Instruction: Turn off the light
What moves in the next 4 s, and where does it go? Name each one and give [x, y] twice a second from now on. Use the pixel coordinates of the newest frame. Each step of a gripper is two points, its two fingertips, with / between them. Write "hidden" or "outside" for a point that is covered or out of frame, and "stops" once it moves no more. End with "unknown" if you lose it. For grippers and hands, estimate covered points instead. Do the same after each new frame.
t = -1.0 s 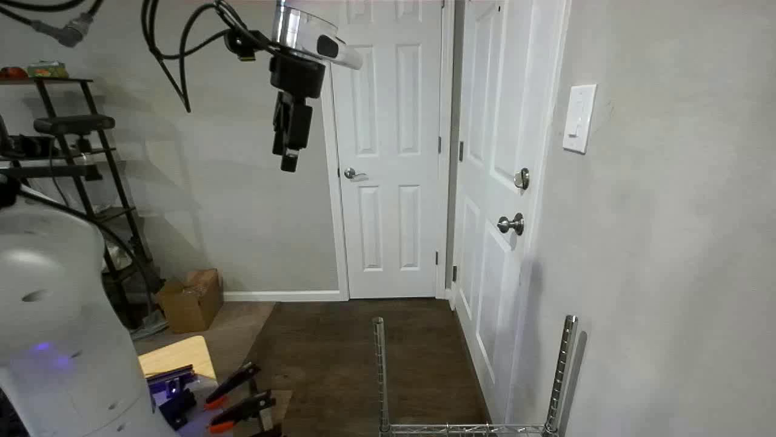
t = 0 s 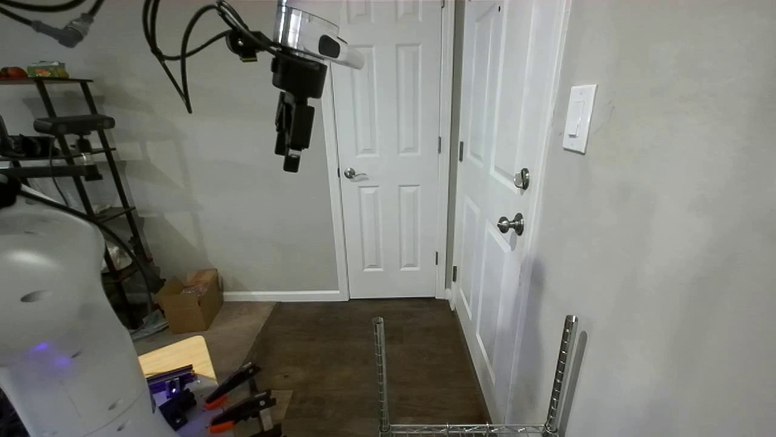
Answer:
black robot gripper: [291, 171]/[280, 154] [334, 191]/[320, 172] [400, 202]/[385, 194] [445, 194]/[440, 193] [478, 179]/[475, 179] [508, 160]/[504, 161] [533, 142]/[530, 143] [550, 136]/[546, 138] [567, 130]/[563, 132]

